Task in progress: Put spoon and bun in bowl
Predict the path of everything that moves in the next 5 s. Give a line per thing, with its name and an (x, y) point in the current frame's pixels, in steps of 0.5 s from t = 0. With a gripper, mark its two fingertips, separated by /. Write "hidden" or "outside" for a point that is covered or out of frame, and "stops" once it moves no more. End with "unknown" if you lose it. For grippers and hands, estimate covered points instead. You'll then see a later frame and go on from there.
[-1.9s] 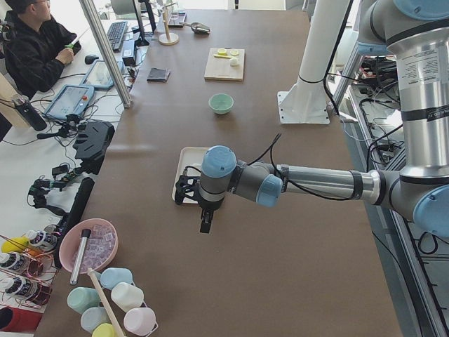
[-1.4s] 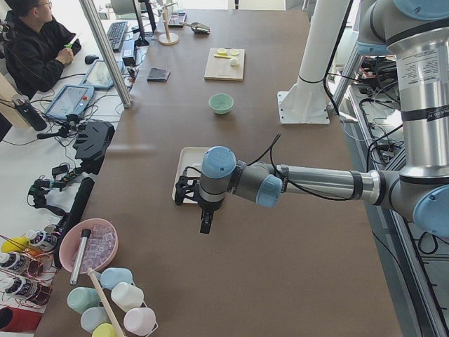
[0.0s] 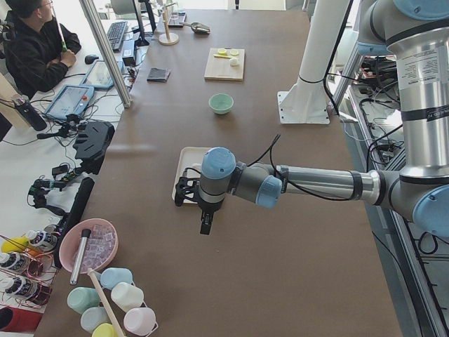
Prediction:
robot's left gripper: (204, 230)/(208, 206) (204, 230)/(208, 206) (204, 229)/(208, 206) (193, 213)/(200, 190) (188, 184)/(197, 165) (189, 166)/(196, 149) (191, 164)/(197, 148) (195, 167)/(201, 153) (198, 174)/(204, 160) (200, 172)/(203, 163) (201, 169)/(202, 167)
robot's right gripper: (237, 10)/(238, 4) (237, 10)/(238, 4) (237, 10)/(238, 4) (236, 10)/(236, 4) (228, 10)/(228, 5) (227, 13)/(226, 9) (223, 19)/(223, 15) (221, 26)/(221, 22) (221, 32)/(221, 27) stops

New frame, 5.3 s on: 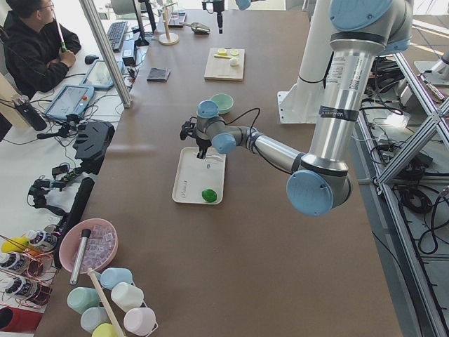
white spoon: (210, 157) (204, 130) (203, 116) (207, 110) (210, 104) (212, 102) (214, 102) (218, 100) (220, 101) (218, 103) (217, 105)
robot's left gripper: (203, 159)/(203, 158) (197, 135)/(197, 134) (193, 106)/(193, 105) (194, 98)/(194, 97) (204, 101)/(203, 100) (206, 103)/(205, 102) (208, 104)/(208, 103) (214, 102)/(214, 101) (214, 100)/(214, 99) (208, 107)/(207, 96) (195, 117)/(196, 103)
robot's right gripper: (221, 34)/(221, 30) (221, 44)/(220, 39) (225, 55)/(224, 48) (231, 58)/(230, 51) (234, 61)/(232, 55) (233, 61)/(233, 59) (231, 56)/(230, 56) (228, 54)/(228, 53) (227, 53)/(227, 53) (227, 55)/(227, 55) (226, 63)/(226, 63)

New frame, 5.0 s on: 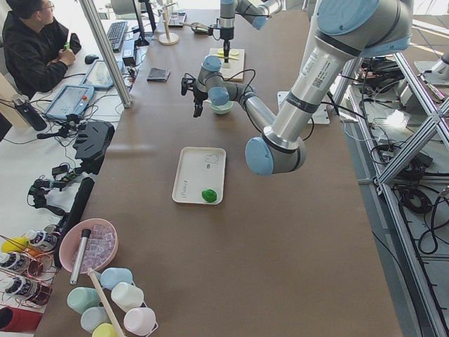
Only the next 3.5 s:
white bun: (226, 65) (222, 80) hidden hidden hidden hidden (222, 102) (222, 102)
robot's left gripper: (195, 117)/(195, 104) (179, 134)/(182, 121) (174, 140)/(178, 126) (174, 140)/(178, 126) (181, 146)/(185, 131) (174, 168)/(182, 153) (169, 201)/(180, 183) (185, 226)/(193, 204)
robot's right gripper: (226, 64)/(226, 63) (221, 78)/(221, 78) (220, 90)/(220, 89) (220, 94)/(221, 92) (219, 77)/(220, 71) (218, 44)/(217, 38) (219, 24)/(215, 18) (218, 11)/(216, 5)

